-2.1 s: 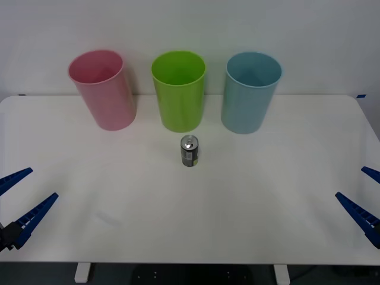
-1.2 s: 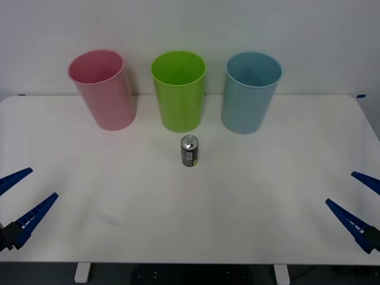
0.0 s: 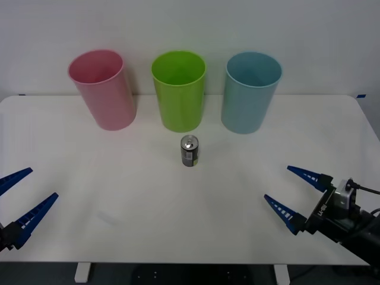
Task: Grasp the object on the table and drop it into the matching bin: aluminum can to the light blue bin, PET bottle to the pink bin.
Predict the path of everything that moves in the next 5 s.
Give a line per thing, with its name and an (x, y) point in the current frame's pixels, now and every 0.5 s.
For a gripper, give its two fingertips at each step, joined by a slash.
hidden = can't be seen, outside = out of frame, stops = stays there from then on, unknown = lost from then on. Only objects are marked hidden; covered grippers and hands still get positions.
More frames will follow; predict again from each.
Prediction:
black aluminum can: (189, 151) (189, 151) (189, 151) (189, 151) (189, 151) (189, 151) (189, 151) (190, 151) (192, 151) (195, 150) (204, 145)
robot's right gripper: (268, 195)/(289, 169) (240, 185)/(262, 162) (224, 181)/(248, 159) (208, 174)/(231, 154) (195, 168)/(218, 149) (183, 162)/(208, 144) (173, 156)/(198, 139) (174, 155)/(196, 140) (184, 148)/(187, 146) (187, 145)/(189, 144) (197, 140)/(198, 138)

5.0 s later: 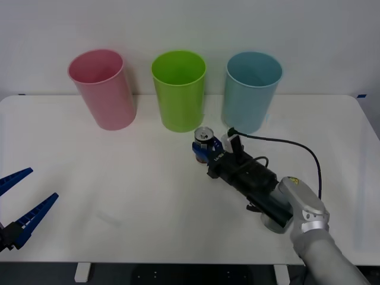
black aluminum can: (204, 145) (218, 140) (233, 116) (247, 91) (259, 67) (259, 49) (260, 42) (263, 43) (260, 50) hidden hidden
robot's right gripper: (197, 140)/(198, 138) (210, 135)/(212, 133) (222, 117)/(224, 116) (236, 86)/(238, 85) (249, 58)/(251, 57) (250, 40)/(252, 39) (251, 35)/(253, 35) (255, 36)/(258, 35) (248, 37)/(264, 32) (238, 40)/(267, 30) (239, 46)/(268, 36)

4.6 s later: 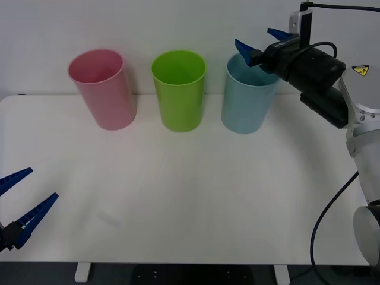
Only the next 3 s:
robot's right gripper: (237, 40)/(267, 30) (239, 50)/(267, 39) (245, 79)/(271, 63) (257, 123)/(281, 97) (267, 161)/(287, 129) (270, 187)/(289, 153) (271, 198)/(289, 164)

